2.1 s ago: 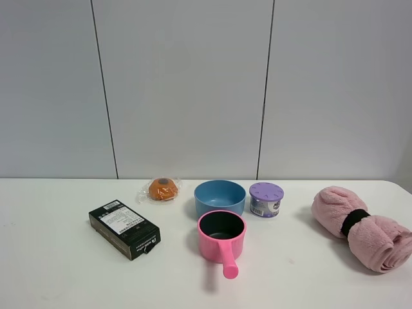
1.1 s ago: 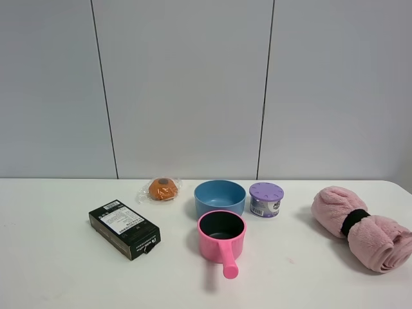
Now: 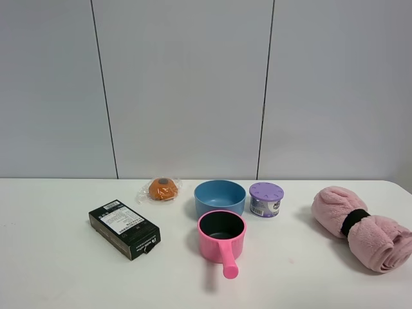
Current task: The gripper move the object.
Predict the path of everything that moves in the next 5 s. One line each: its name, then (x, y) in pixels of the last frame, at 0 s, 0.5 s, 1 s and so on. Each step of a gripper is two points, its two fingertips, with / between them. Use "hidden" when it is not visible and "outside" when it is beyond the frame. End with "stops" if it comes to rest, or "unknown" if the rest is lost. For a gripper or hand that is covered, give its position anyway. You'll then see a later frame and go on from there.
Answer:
black robot gripper: outside outside (384, 143)/(411, 134) (296, 152)/(342, 142) (251, 166)/(290, 154) (249, 187)/(289, 176) (255, 199)/(297, 187) (256, 200)/(296, 187) (254, 202)/(293, 188) (251, 199)/(289, 186) (248, 206)/(287, 194)

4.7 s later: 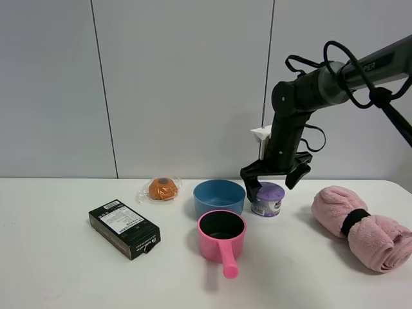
clear tub with purple lid: (267, 200) (267, 200) (267, 200) (268, 200) (264, 158) (200, 100) (118, 129) (93, 210) (80, 258) (80, 267) (81, 270)
black robot gripper: (252, 202)/(290, 189) (246, 208)/(284, 197) (245, 205)/(281, 193) (247, 206)/(281, 194) (243, 161)/(278, 151) (174, 102)/(213, 89) (89, 138)/(127, 116) (66, 232)/(101, 201) (55, 286)/(87, 249) (57, 294)/(87, 257) outside

